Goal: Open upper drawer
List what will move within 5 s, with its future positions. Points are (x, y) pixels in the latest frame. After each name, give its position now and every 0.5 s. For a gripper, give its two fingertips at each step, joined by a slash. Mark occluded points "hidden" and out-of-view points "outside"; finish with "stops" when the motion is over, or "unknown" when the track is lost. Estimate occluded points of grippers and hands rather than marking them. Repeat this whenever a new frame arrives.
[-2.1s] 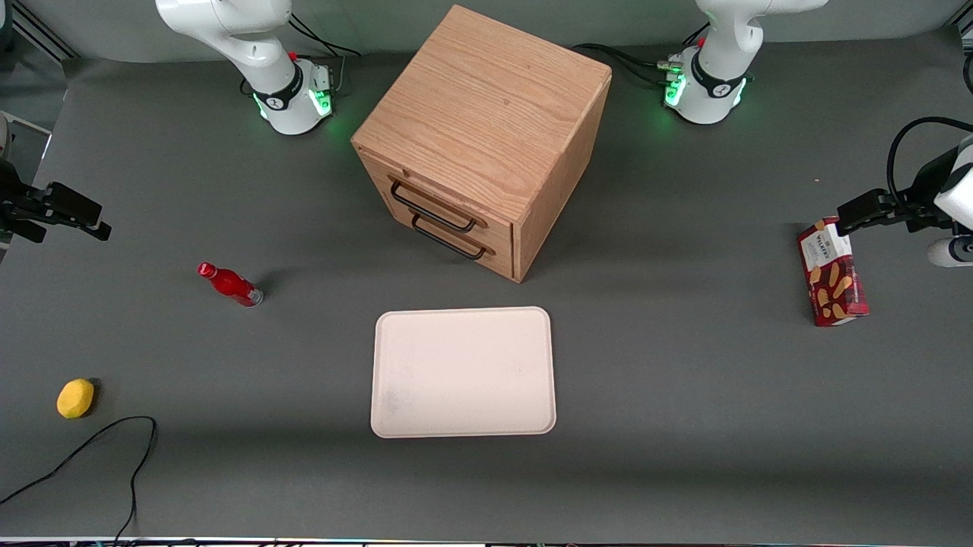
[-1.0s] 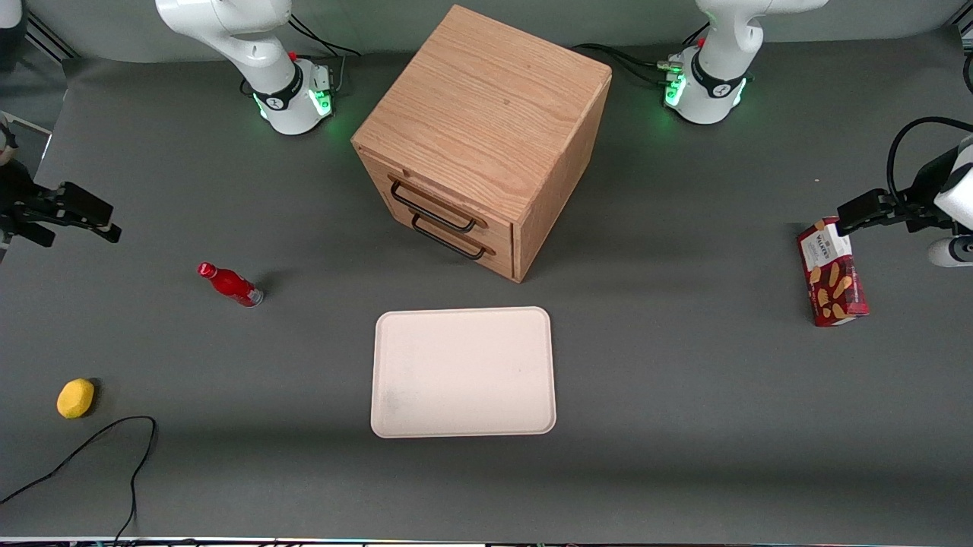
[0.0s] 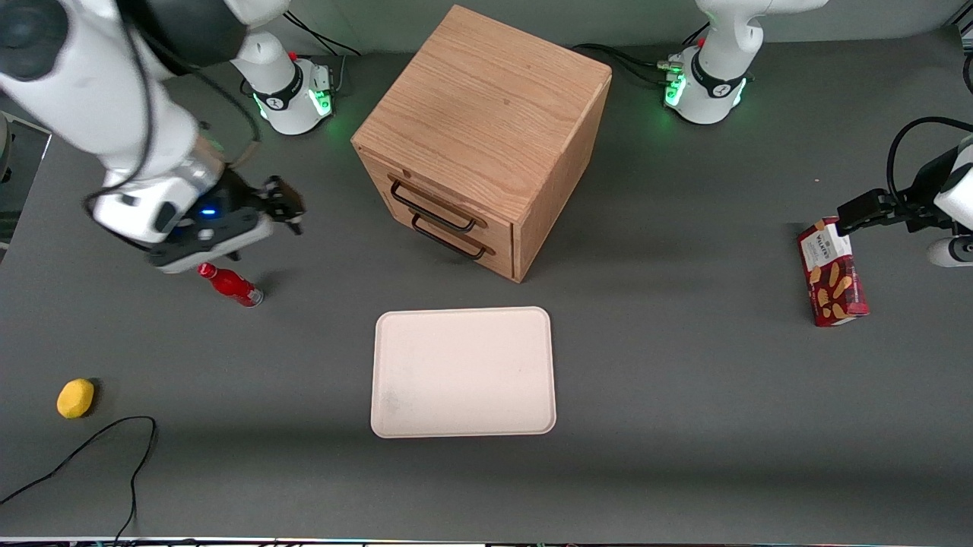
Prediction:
gripper: (235, 255)/(293, 232) (326, 240)/(376, 208) (349, 238)/(390, 198) (372, 236)/(408, 194) (380, 232)/(413, 189) (385, 231)/(415, 186) (395, 238)/(423, 195) (400, 246)/(427, 204) (401, 249)/(428, 209) stops

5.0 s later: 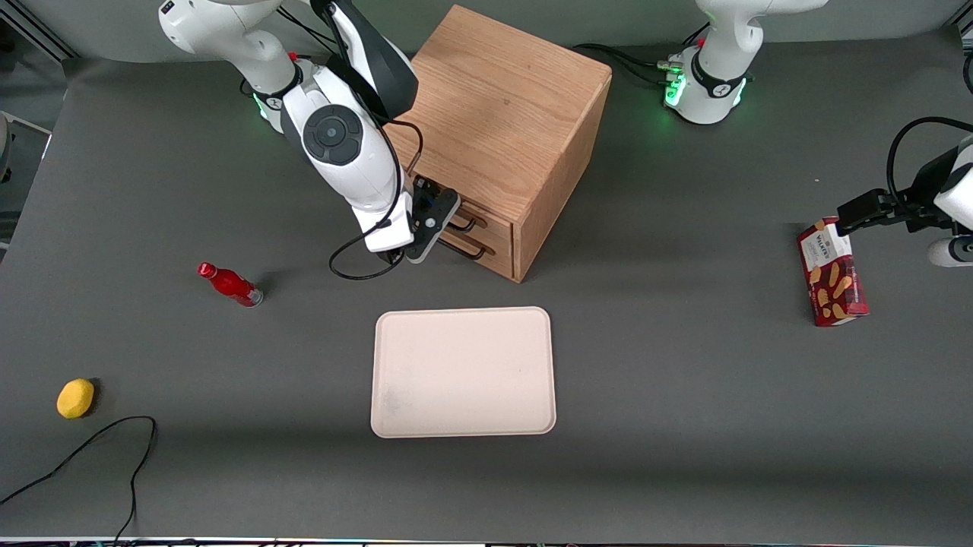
wooden upper drawer with black handle: (471, 149) (468, 154) (462, 164) (456, 174) (450, 183) (445, 193) (439, 201) (434, 210) (431, 215) (425, 223) (420, 231)
gripper: (405, 253)/(431, 214) (402, 260)/(428, 220) (396, 269)/(423, 230) (385, 281)/(412, 241) (380, 294)/(406, 254) (372, 304)/(399, 263) (366, 312)/(393, 271) (360, 321)/(387, 279) (352, 325)/(380, 284) (343, 330)/(372, 288) (332, 341)/(362, 299)

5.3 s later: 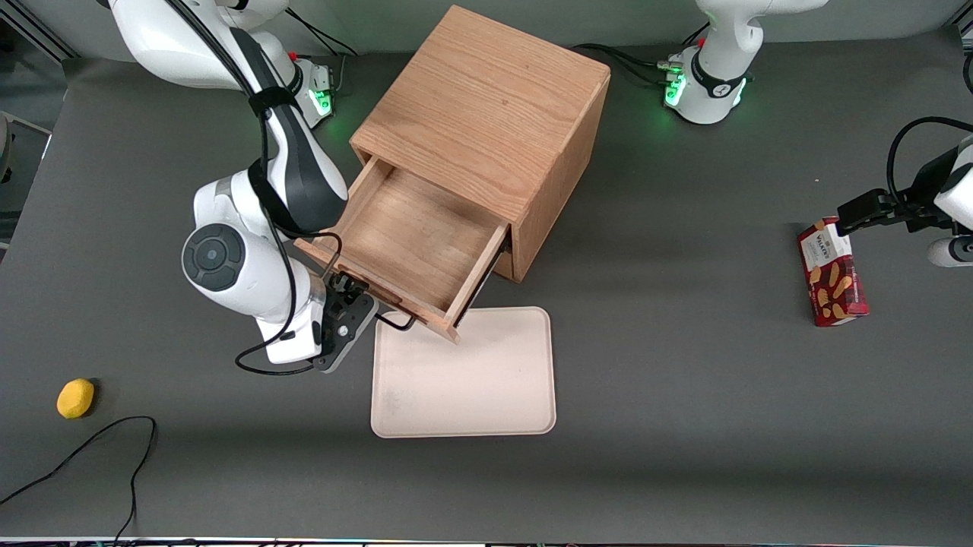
wooden upper drawer with black handle: (417, 237) (412, 246) (409, 250) (406, 254) stops
gripper: (332, 348)/(362, 306) (324, 358)/(356, 316) (320, 362)/(352, 320) (315, 367)/(347, 326) (312, 372)/(344, 331) (312, 372)/(343, 331) (310, 366)/(341, 324) (285, 337)/(320, 293) (216, 307)/(265, 263) (149, 270)/(214, 240) (89, 242)/(158, 226)

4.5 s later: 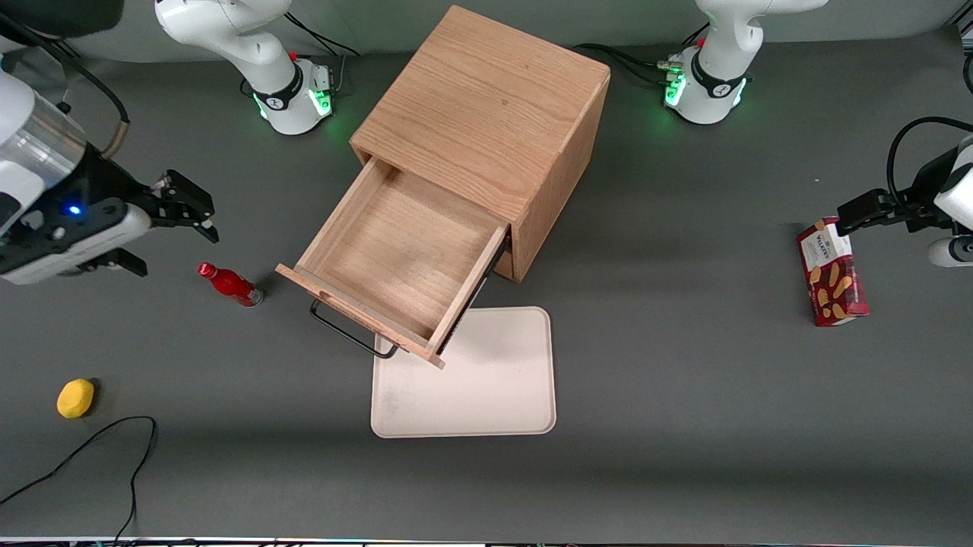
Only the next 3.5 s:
gripper: (148, 269)/(213, 239) (87, 241)/(156, 226) (33, 212)/(98, 203) (33, 225)/(95, 219) (49, 242)/(109, 238) stops

